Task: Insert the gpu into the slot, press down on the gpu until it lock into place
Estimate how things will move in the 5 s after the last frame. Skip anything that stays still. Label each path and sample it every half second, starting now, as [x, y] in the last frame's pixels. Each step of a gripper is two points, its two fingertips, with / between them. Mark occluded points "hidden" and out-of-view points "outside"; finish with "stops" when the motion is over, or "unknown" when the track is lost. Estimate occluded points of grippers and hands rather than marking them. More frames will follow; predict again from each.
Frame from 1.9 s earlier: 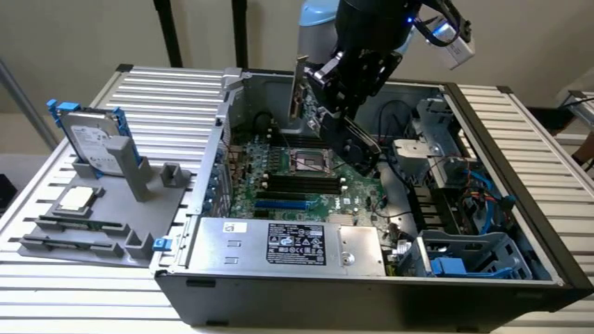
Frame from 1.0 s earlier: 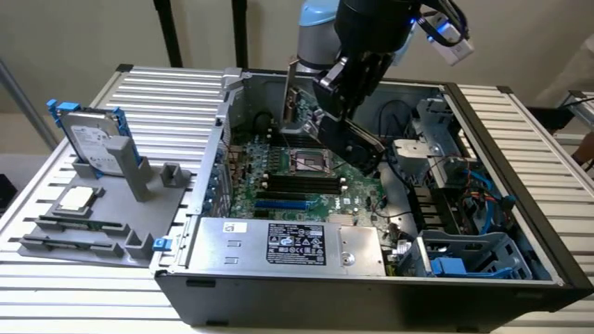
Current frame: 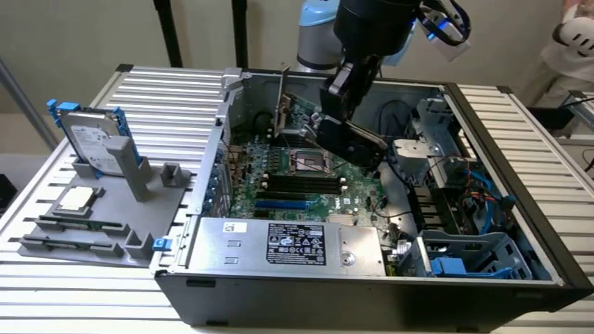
graphics card with black cooler: [333, 133] [333, 133] [332, 134] [333, 135] [333, 135] [334, 135] [332, 136] [323, 136] [314, 136] [306, 137] [302, 141]
gripper: [339, 124]/[334, 130] [339, 124]/[334, 131] [339, 125]/[336, 132] [340, 125]/[338, 133] [341, 126]/[339, 133] [341, 126]/[341, 134] [341, 126]/[341, 134] [336, 126]/[336, 135] [322, 127]/[322, 135] [311, 128]/[311, 136] [307, 132]/[307, 140]

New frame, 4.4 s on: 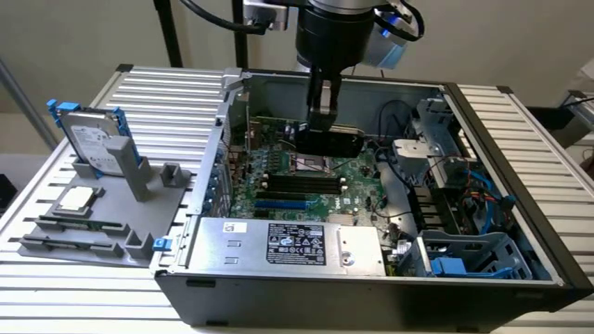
graphics card with black cooler: [306, 136] [303, 141] [300, 145] [297, 149] [293, 153] [291, 158] [289, 163] [288, 168] [286, 173] [285, 176] [284, 179]
gripper: [313, 128]/[312, 136] [307, 131]/[307, 139] [306, 135]/[306, 144] [304, 140]/[304, 149] [300, 145]/[300, 154] [298, 150]/[298, 159] [297, 154]/[297, 163] [295, 159]/[295, 167] [294, 163]/[294, 171] [293, 167]/[293, 175] [292, 171]/[292, 179]

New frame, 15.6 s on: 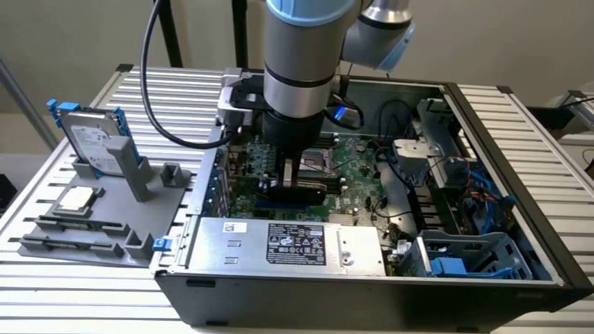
gripper: [284, 182]/[284, 190] [284, 183]/[284, 191] [284, 183]/[283, 192] [284, 184]/[283, 192] [283, 185]/[283, 193] [283, 186]/[283, 194] [283, 186]/[283, 194] [283, 184]/[283, 196] [283, 180]/[283, 192] [283, 171]/[283, 183] [284, 168]/[284, 170]

